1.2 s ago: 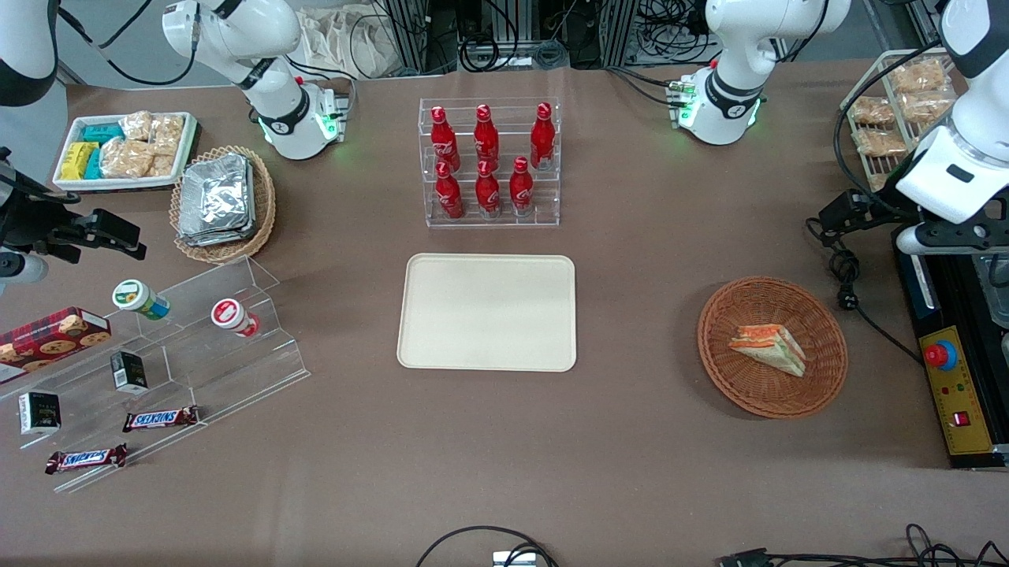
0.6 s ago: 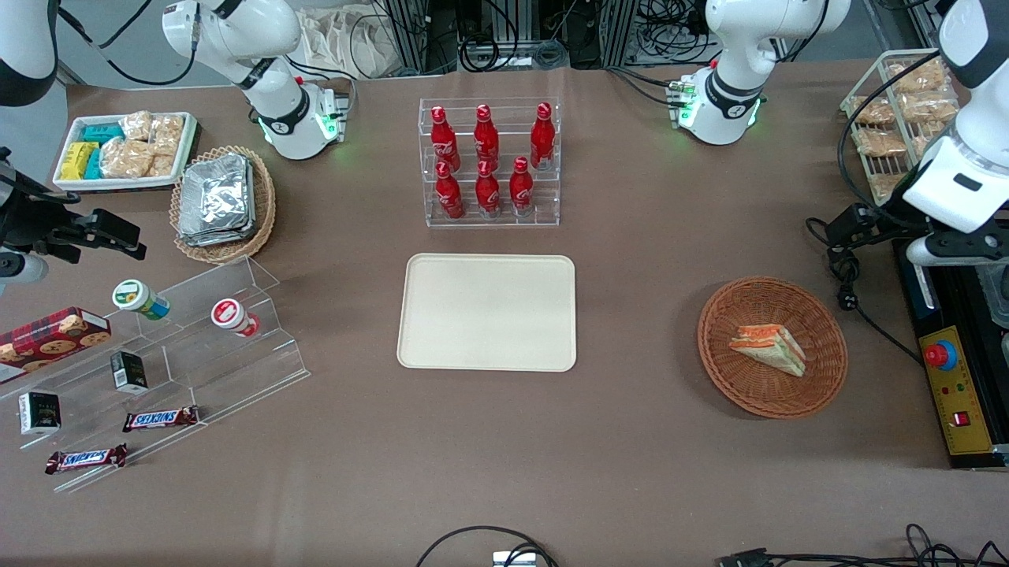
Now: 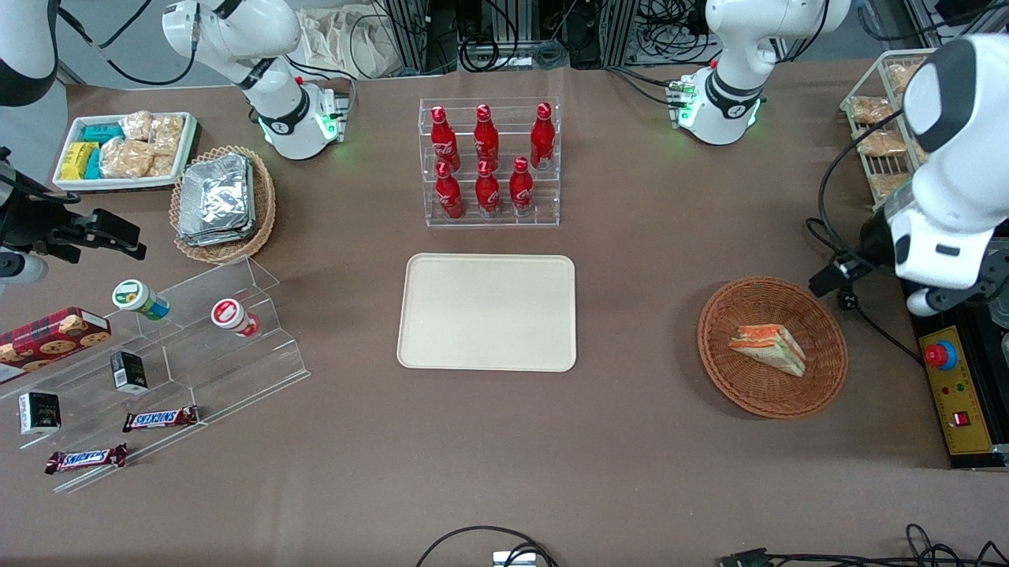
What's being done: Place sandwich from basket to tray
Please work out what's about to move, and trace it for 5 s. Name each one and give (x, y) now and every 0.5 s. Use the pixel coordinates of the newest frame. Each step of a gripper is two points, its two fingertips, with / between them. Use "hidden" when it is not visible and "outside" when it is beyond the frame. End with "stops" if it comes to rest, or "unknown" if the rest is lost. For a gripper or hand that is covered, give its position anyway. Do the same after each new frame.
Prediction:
triangular sandwich: (769, 346) (769, 346) (769, 346) (769, 346) (769, 346) (769, 346) (784, 348) (782, 321) (738, 296) (620, 296) (567, 320)
gripper: (816, 293)/(862, 265) (787, 346)/(815, 307) (765, 350)/(787, 314) (769, 351)/(790, 314) (765, 356)/(786, 320) (766, 350)/(779, 328) (782, 343)/(790, 335) (806, 321)/(814, 317) (743, 264)/(753, 264) (614, 256)/(623, 257) (556, 290)/(564, 291)

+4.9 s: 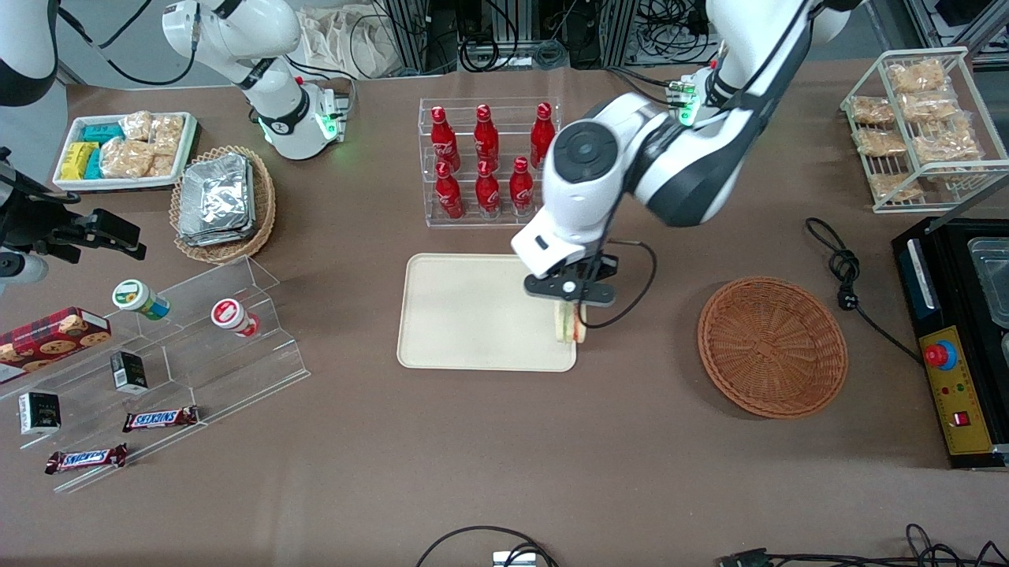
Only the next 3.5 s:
triangular sandwich: (569, 318) (560, 323) (552, 328) stops
gripper: (567, 283)/(575, 284) (553, 299)/(560, 300) (546, 300)/(552, 301) (548, 304)/(554, 305) (531, 307)/(564, 312) (527, 310)/(574, 312) (620, 321)/(674, 323) (784, 284)/(846, 285)

